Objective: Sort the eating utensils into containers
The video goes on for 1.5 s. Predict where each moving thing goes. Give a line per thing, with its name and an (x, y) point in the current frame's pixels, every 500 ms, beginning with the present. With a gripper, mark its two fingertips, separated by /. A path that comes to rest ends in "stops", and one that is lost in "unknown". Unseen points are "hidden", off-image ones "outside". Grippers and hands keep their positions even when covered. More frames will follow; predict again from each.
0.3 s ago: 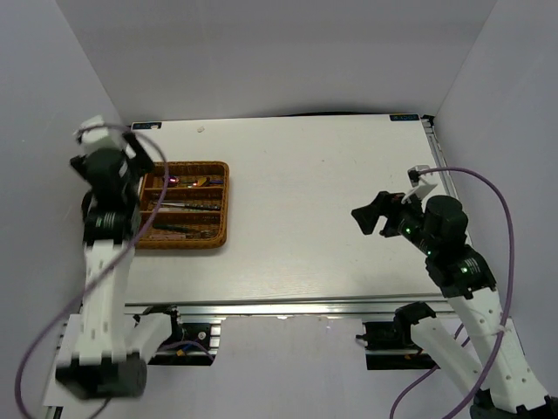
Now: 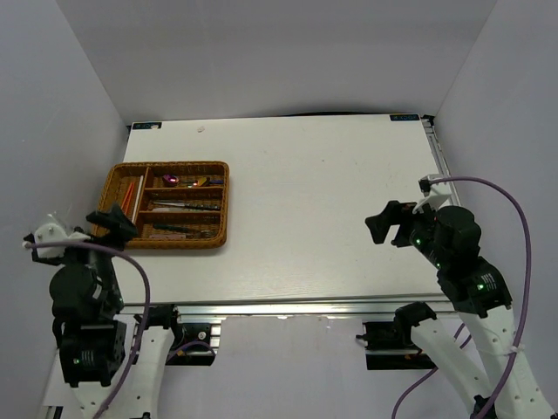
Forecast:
robot's left gripper: (81, 222)/(116, 201) (112, 251)/(142, 233) stops
robot's right gripper: (367, 218)/(395, 216) (368, 231)/(395, 226) (366, 231)/(393, 228) (390, 218)/(423, 216)

